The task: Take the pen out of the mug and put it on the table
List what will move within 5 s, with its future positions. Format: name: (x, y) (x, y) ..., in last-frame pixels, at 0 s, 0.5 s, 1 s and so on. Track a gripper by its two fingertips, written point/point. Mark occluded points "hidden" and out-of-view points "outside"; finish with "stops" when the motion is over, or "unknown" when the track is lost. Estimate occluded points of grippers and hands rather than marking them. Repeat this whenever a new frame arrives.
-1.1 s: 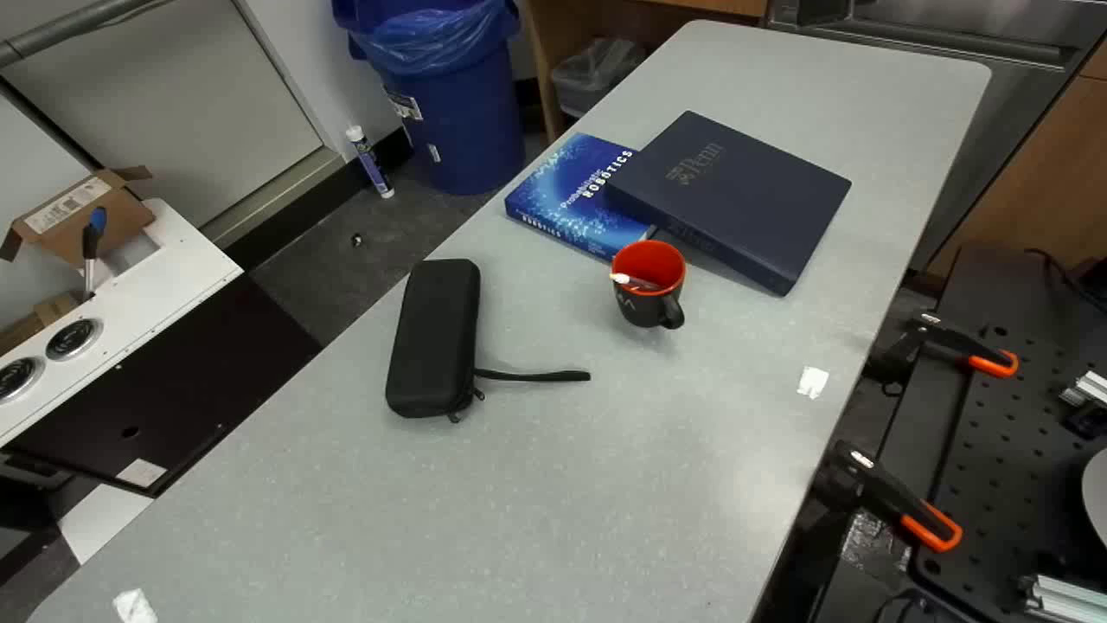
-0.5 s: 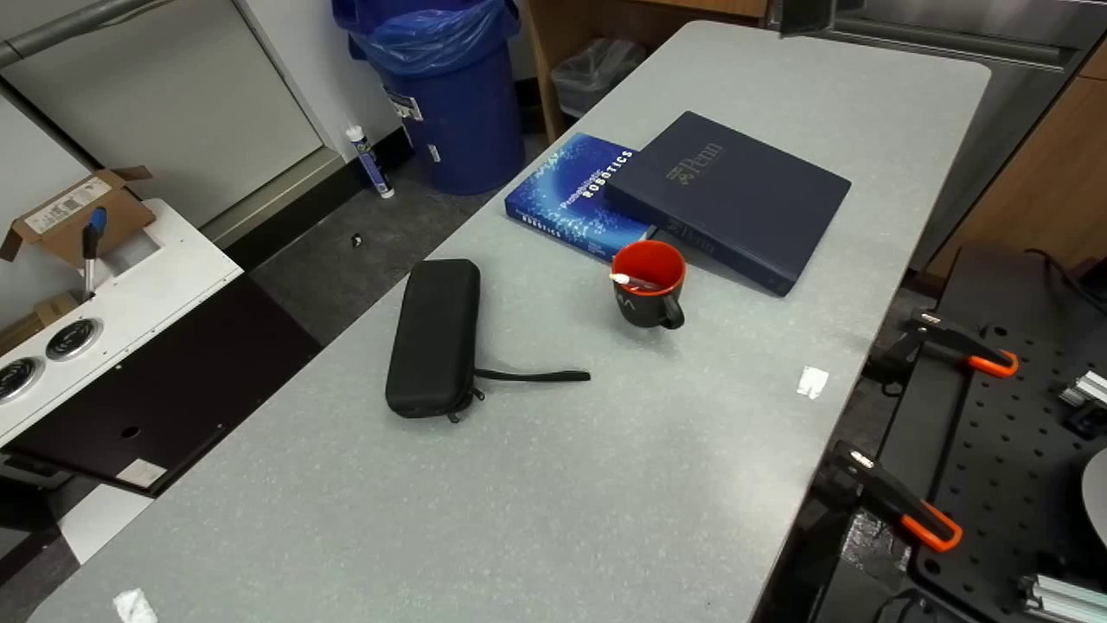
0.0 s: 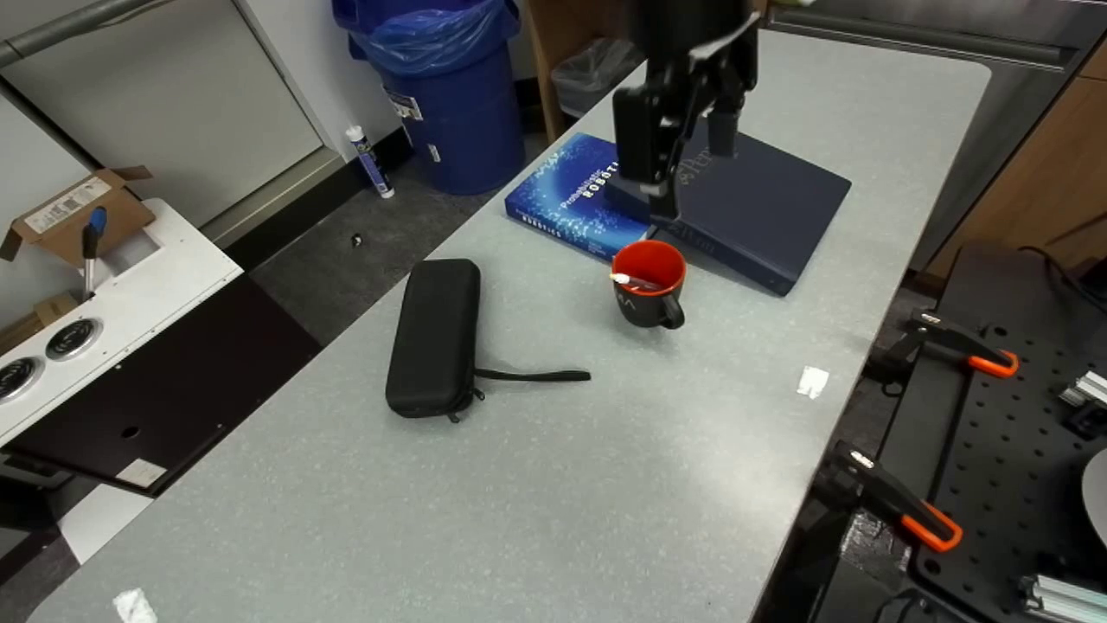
silver and white pen: (638, 284) (638, 284) (638, 284) (638, 284) (638, 284) (638, 284) (638, 283) (637, 283) (617, 300) (601, 319) (636, 377)
gripper: (723, 149)/(670, 205) (694, 204)/(642, 260) (687, 208)/(633, 262) (645, 230)/(587, 278) (641, 250)/(586, 296) (648, 259)/(601, 302) (630, 275)/(614, 289) (633, 266)/(626, 273) (624, 247)/(617, 256) (604, 310)/(597, 320) (631, 358)/(625, 367)

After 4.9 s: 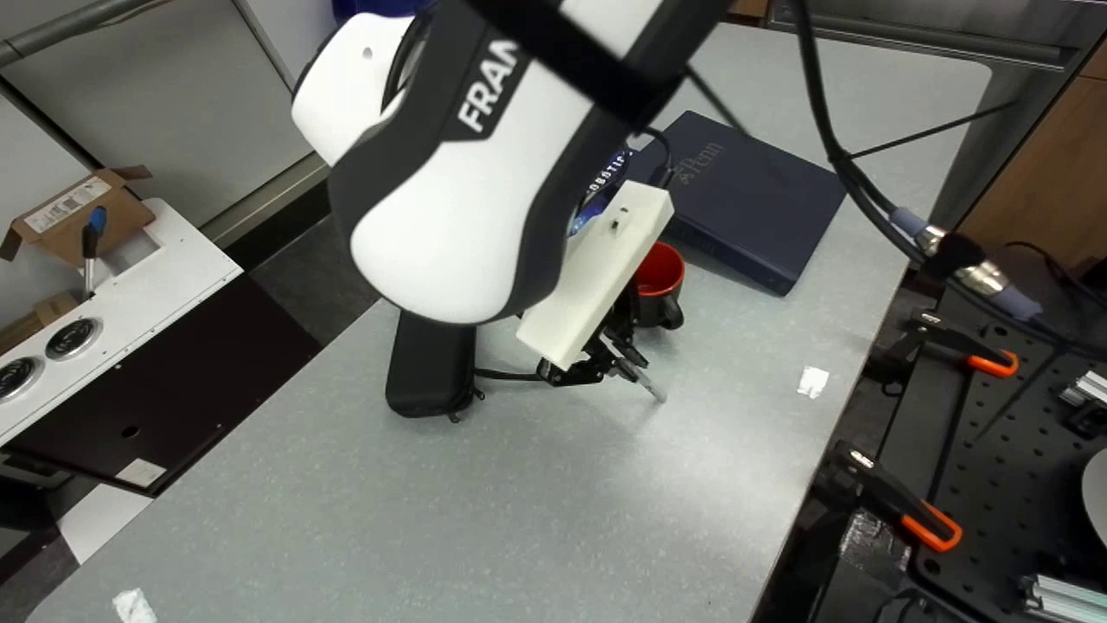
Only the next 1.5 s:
silver and white pen: (640, 377) (609, 377) stops
gripper: (638, 360)/(632, 370) (586, 346)/(578, 356) (578, 324)/(547, 364) (574, 304)/(531, 356)

